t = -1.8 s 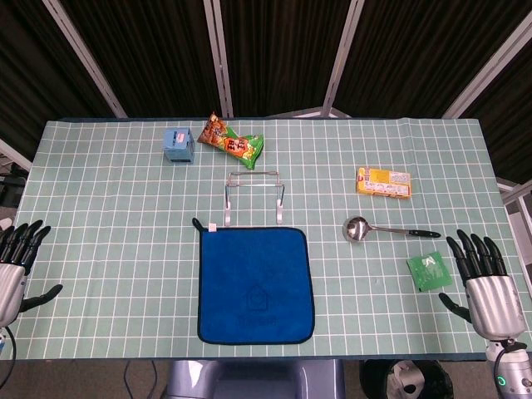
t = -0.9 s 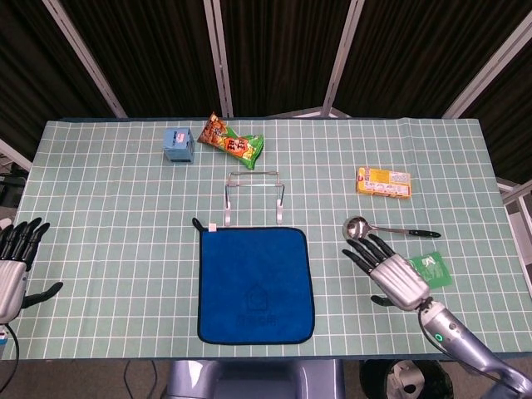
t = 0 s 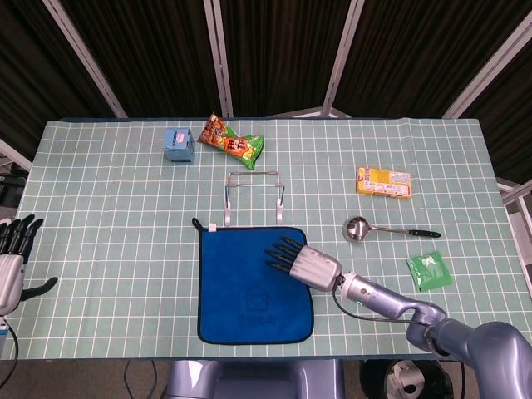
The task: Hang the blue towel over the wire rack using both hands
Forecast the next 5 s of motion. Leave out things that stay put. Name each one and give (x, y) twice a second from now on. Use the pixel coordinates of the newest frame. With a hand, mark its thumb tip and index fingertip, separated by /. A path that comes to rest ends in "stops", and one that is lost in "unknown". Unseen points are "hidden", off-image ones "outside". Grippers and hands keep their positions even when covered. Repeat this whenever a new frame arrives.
left robot hand: (57, 278)/(42, 219) (58, 278)/(45, 219) (59, 279)/(46, 220) (60, 279)/(47, 221) (89, 281)/(96, 236) (138, 274)/(145, 256) (171, 277)/(178, 270) (191, 283)/(197, 276) (201, 284)/(206, 276) (206, 282)/(212, 276) (210, 281)/(216, 277)
right robot hand: (293, 278)/(267, 263) (290, 278)/(265, 260) (288, 278)/(270, 266) (287, 278)/(278, 270) (289, 279)/(280, 271) (289, 279)/(280, 271) (287, 280)/(279, 272) (285, 280)/(275, 272) stops

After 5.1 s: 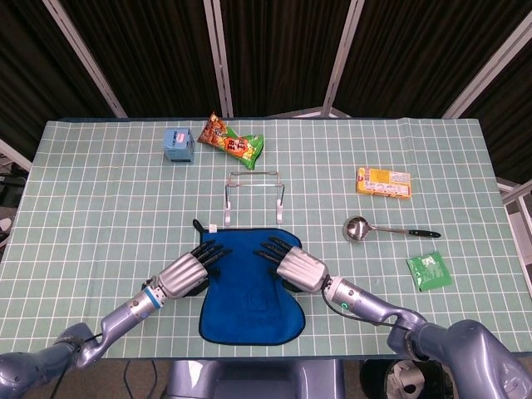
blue towel: (252, 287) (252, 288) (247, 277) (234, 257) (235, 225) (245, 205) (246, 189) (247, 177) (252, 177) (256, 186) (256, 191)
left robot hand: (211, 281)/(216, 277) (211, 280)/(216, 277) (205, 266)/(211, 263) (186, 243)/(196, 234) (190, 216)/(201, 201) (202, 195)/(214, 180) (208, 178)/(221, 162) (205, 167)/(217, 150) (205, 169)/(215, 153) (203, 178)/(210, 163) (200, 185)/(206, 172)
right robot hand: (282, 282)/(273, 274) (282, 282)/(273, 274) (285, 273)/(275, 267) (280, 252)/(270, 244) (279, 214)/(269, 205) (288, 191)/(278, 176) (285, 172)/(275, 157) (289, 161)/(280, 146) (298, 162)/(290, 146) (307, 170)/(300, 156) (309, 179)/(303, 166)

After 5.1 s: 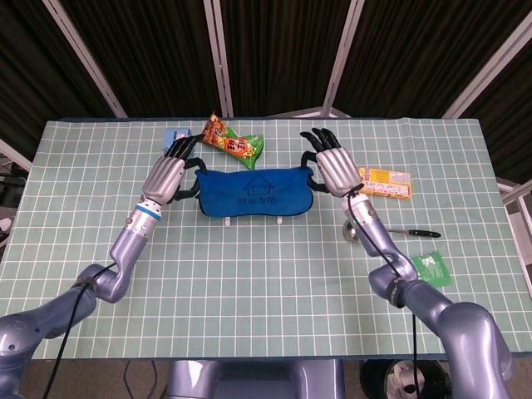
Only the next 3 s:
blue towel: (255, 192) (252, 195) (251, 198) stops
left robot hand: (199, 186)/(205, 174) (199, 189)/(204, 176) (201, 193)/(209, 170) (200, 196)/(207, 155) (194, 196)/(194, 141) (162, 191)/(159, 134) (131, 198)/(125, 137)
right robot hand: (308, 181)/(303, 169) (303, 184)/(297, 172) (300, 188)/(294, 170) (300, 192)/(294, 162) (304, 192)/(295, 149) (317, 199)/(307, 153) (360, 209)/(351, 160)

